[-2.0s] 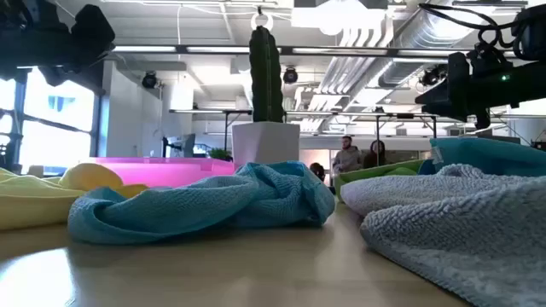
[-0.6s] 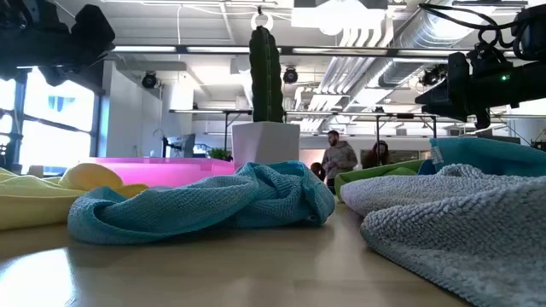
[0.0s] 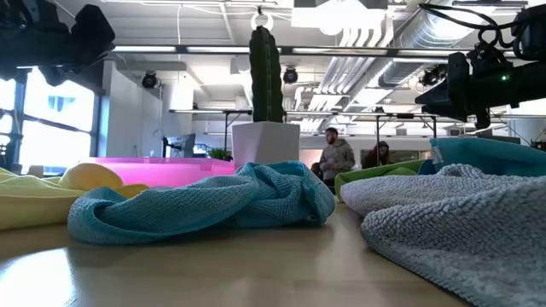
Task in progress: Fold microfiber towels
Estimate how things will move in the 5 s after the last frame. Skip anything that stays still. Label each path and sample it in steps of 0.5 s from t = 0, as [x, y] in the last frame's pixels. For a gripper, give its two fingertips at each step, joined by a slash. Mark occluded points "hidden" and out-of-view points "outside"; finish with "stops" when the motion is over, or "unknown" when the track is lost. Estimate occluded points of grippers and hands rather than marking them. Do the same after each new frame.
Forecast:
robot's left gripper: [105, 46]/[112, 40] [105, 46]/[112, 40] [105, 46]/[112, 40] [105, 46]/[112, 40] [107, 50]/[114, 45] [110, 56]/[117, 51] [110, 56]/[117, 51] [109, 56]/[117, 51] [110, 55]/[116, 49] [129, 29]/[131, 21] [155, 20]/[156, 11]
robot's right gripper: [414, 104]/[420, 112] [414, 104]/[420, 112] [414, 104]/[420, 112] [414, 104]/[420, 112] [414, 104]/[420, 112] [415, 104]/[421, 112] [414, 93]/[419, 104] [410, 79]/[409, 90] [409, 86]/[411, 95] [412, 64]/[413, 73] [411, 39]/[411, 49]

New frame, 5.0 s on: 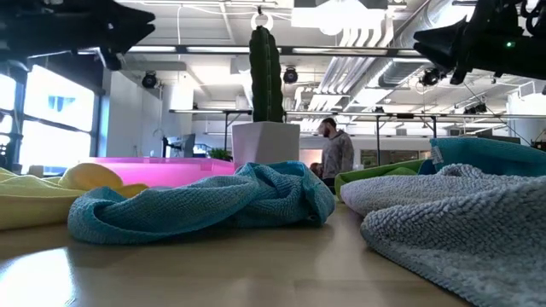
teal microfiber towel: [203, 206] [203, 206] [203, 206] [203, 206] [203, 206] [200, 208] [197, 209] [123, 211] [46, 189] stops
gray microfiber towel: [467, 227] [467, 227] [467, 227] [467, 227] [469, 229] [487, 218] [505, 206] stops
blue microfiber towel: [488, 167] [488, 167] [488, 167] [488, 167] [490, 167] [493, 174] [496, 181] stops
yellow microfiber towel: [55, 196] [55, 196] [55, 196] [55, 196] [55, 196] [55, 196] [55, 196] [43, 194] hidden hidden hidden
robot's left gripper: [155, 20]/[156, 11] [187, 28]/[187, 18] [208, 19]/[204, 4] [210, 23]/[204, 4] [204, 61]/[198, 42] [217, 108]/[211, 92] [280, 175]/[280, 171] [130, 246]/[104, 245] outside outside outside
robot's right gripper: [411, 39]/[411, 49] [374, 44]/[375, 54] [356, 49]/[355, 63] [355, 109]/[352, 125] [387, 207]/[381, 213] [541, 239]/[513, 239] outside [489, 148]/[473, 145] [394, 113]/[396, 108] [376, 139]/[380, 133] [380, 165]/[376, 157]

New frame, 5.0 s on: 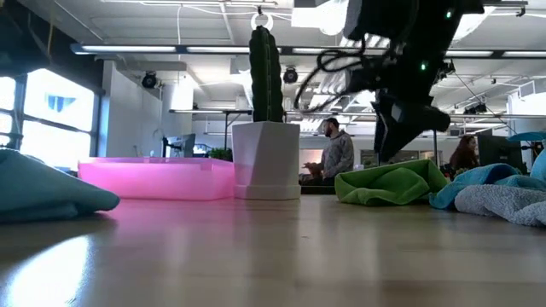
green microfiber towel: [391, 182] [391, 187] [392, 188] [391, 187] [379, 181] [327, 156] [285, 137] [287, 140] [287, 142] [287, 146] [289, 155]
robot's left gripper: outside outside [77, 85]/[62, 66] [117, 87]/[109, 72] [165, 64]/[157, 55] [209, 37]/[206, 30] [250, 37]/[255, 27] [265, 96]/[273, 90] [282, 93]/[287, 88] [285, 91]/[285, 91] [275, 106]/[275, 106]
robot's right gripper: [380, 165]/[376, 157] [369, 203]/[364, 196] [372, 208]/[367, 201] [368, 204]/[368, 203] [341, 177]/[341, 177] [290, 72]/[290, 72] [281, 39]/[281, 39] [281, 42]/[281, 42] [281, 44]/[281, 44] [283, 47]/[283, 50] [330, 102]/[327, 116]

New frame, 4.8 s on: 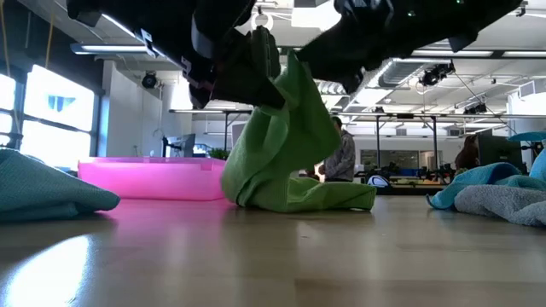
green microfiber towel: [288, 152] [290, 160] [292, 167] [292, 167] [286, 153] [292, 115] [292, 84] [268, 85] [264, 88] [272, 87] [275, 93]
robot's left gripper: [281, 99]/[281, 99] [275, 108]/[275, 108] [275, 109]/[275, 109] [274, 109]/[274, 109] [240, 112]/[240, 112] [211, 25]/[211, 25] outside outside outside outside outside
robot's right gripper: [298, 57]/[296, 73] [354, 145]/[355, 154] [331, 180]/[339, 182] [324, 188]/[328, 189] [321, 133]/[321, 133] [346, 17]/[346, 17] [353, 2]/[353, 2] outside outside outside outside

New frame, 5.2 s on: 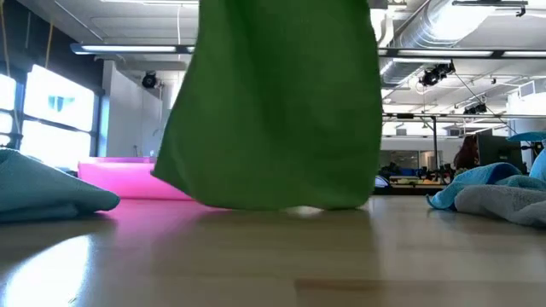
green microfiber towel: [275, 98] [279, 95] [284, 93] [303, 113] [308, 119] [291, 169] [286, 185] [279, 192] [274, 200] [280, 202] [286, 206]
robot's left gripper: outside outside outside [102, 3]/[102, 3] outside [163, 91]/[163, 91] [182, 139]/[182, 139] [189, 149]/[189, 149] [191, 157]/[191, 157] [192, 159]/[190, 163] [183, 153]/[179, 163]
robot's right gripper: outside outside outside [489, 38]/[489, 38] [517, 39]/[517, 39] [415, 137]/[415, 137] [369, 147]/[369, 147] [363, 156]/[363, 156] [359, 156]/[355, 154] [359, 153]/[354, 152] [355, 152]/[355, 152]

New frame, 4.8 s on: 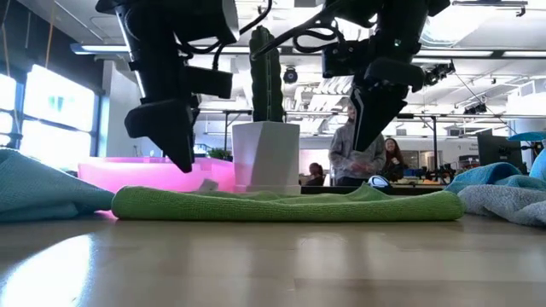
green microfiber towel: [286, 206] [286, 206] [286, 206] [286, 206] [286, 206] [283, 206] [279, 206] [275, 207] stops
robot's left gripper: [187, 157]/[185, 165] [179, 151]/[176, 162] [184, 144]/[182, 156] [196, 165]/[188, 168] [197, 172]/[193, 174] [172, 206]/[168, 212] [174, 189]/[168, 192] [165, 188]/[157, 193] [167, 187]/[161, 192] [170, 187]/[164, 192] [173, 186]/[167, 192]
robot's right gripper: [357, 152]/[355, 152] [328, 140]/[334, 144] [321, 121]/[335, 129] [346, 186]/[364, 190] [358, 197]/[370, 193] [366, 191]/[372, 183] [381, 154]/[387, 153] [400, 189]/[410, 197] [377, 180]/[397, 201] [369, 195]/[392, 217] [374, 204]/[387, 217]

